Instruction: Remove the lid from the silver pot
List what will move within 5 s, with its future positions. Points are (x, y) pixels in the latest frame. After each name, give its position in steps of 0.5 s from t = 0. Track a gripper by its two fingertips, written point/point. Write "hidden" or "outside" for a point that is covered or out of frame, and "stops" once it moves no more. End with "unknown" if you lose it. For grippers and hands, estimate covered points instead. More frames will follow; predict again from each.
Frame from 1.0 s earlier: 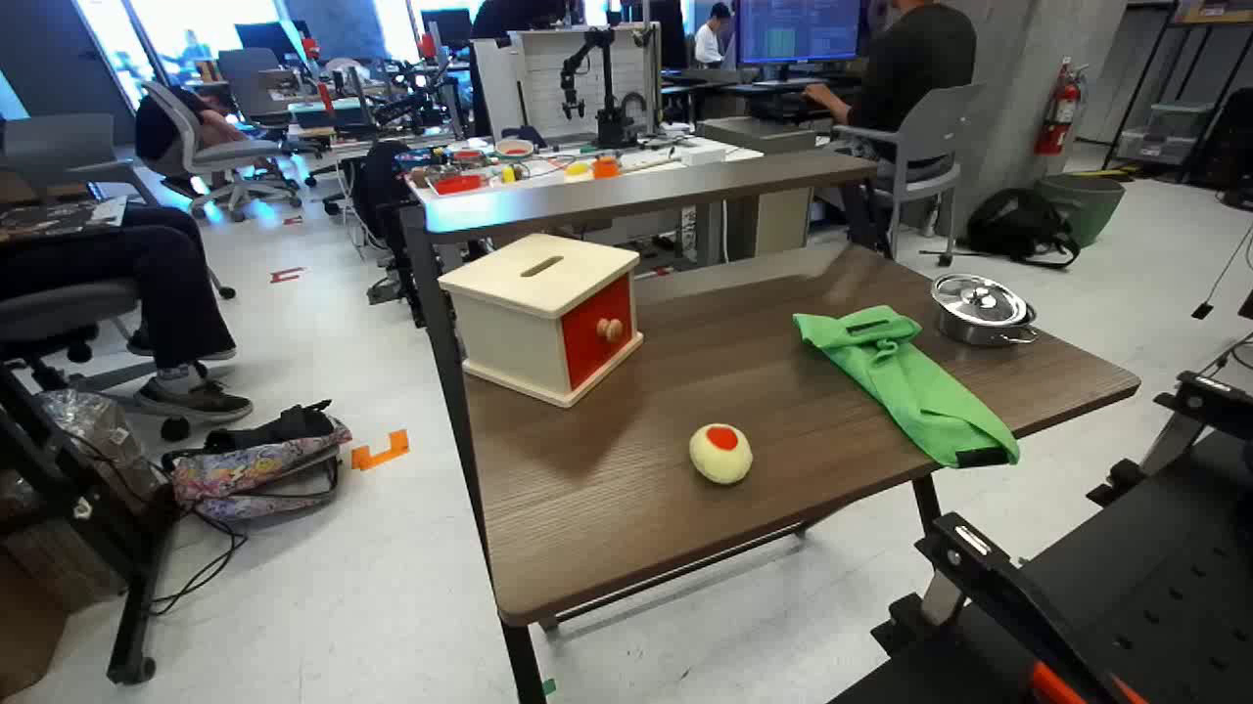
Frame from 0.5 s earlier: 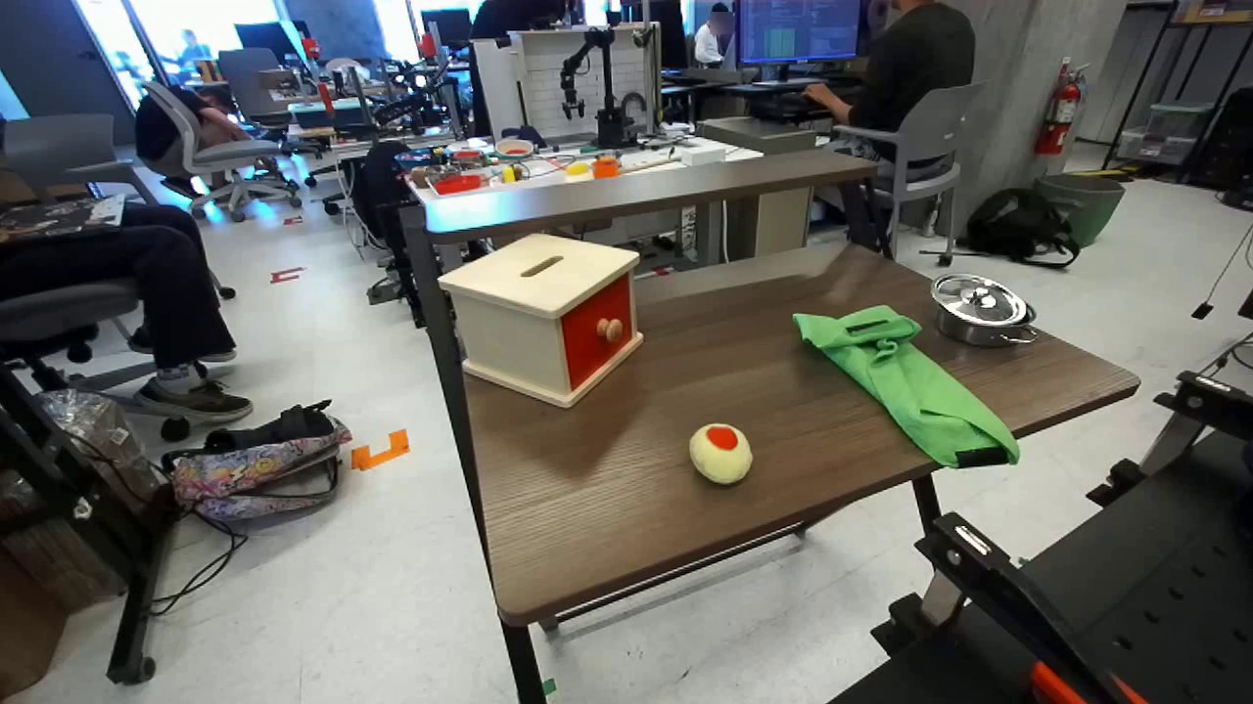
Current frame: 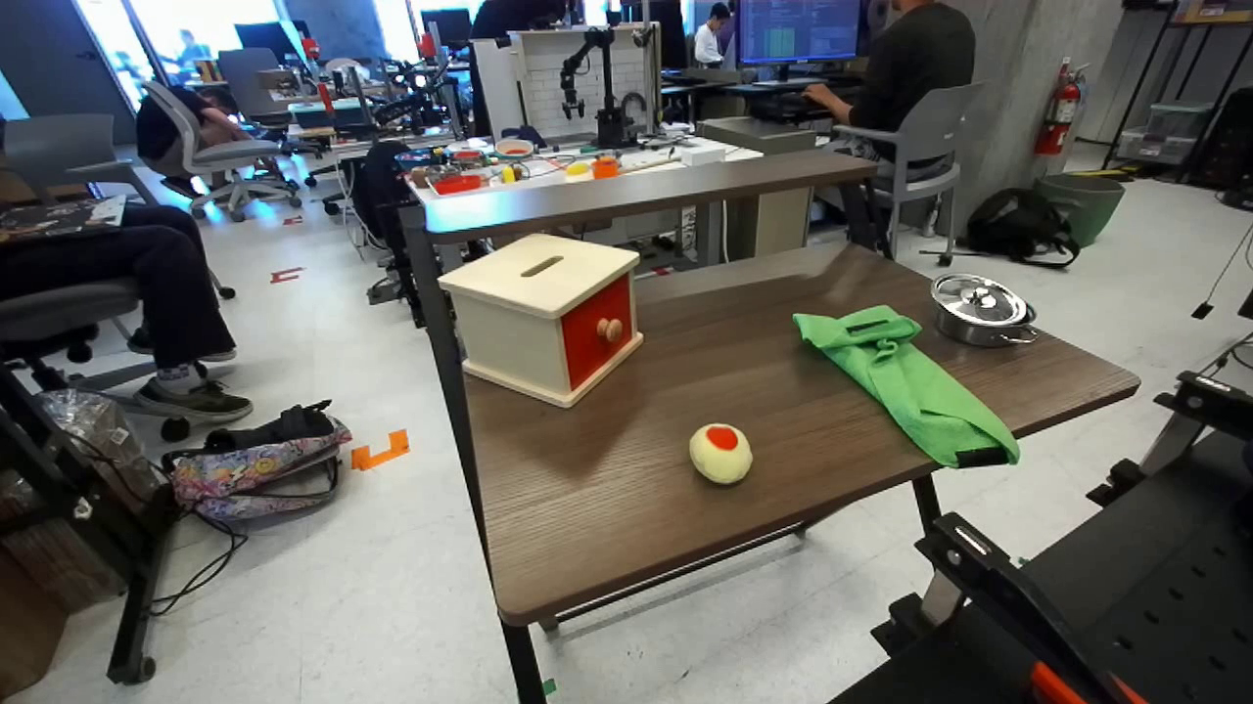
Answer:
silver pot lid: (979, 299) (979, 299) (979, 299) (979, 299) (979, 299) (980, 299) (982, 296) (977, 289) (973, 254) (947, 231) (902, 228)
gripper: outside/(1147, 6) (1078, 161)/(991, 180) (1045, 249)/(966, 263) (1067, 268)/(989, 283) (1045, 270)/(970, 284) (1029, 287)/(960, 301) (1002, 295)/(973, 301) (992, 293)/(977, 296) (993, 260)/(977, 263) (971, 229)/(957, 231) (912, 224)/(898, 226)

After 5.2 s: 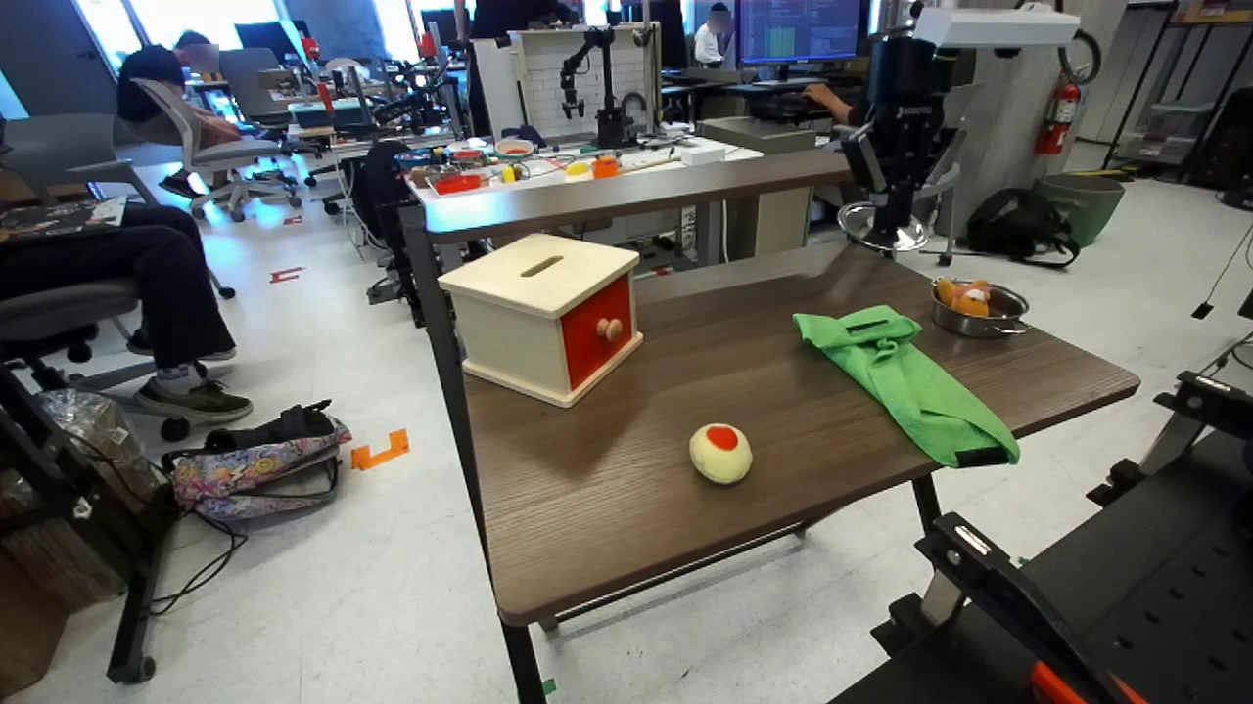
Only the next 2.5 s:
silver pot lid: (883, 227) (878, 251) (873, 276) (869, 295) stops
gripper: (900, 227)/(886, 229) (894, 262)/(881, 265) (885, 293)/(872, 295) (885, 295)/(872, 298) (903, 289)/(867, 298) (913, 240)/(851, 253)

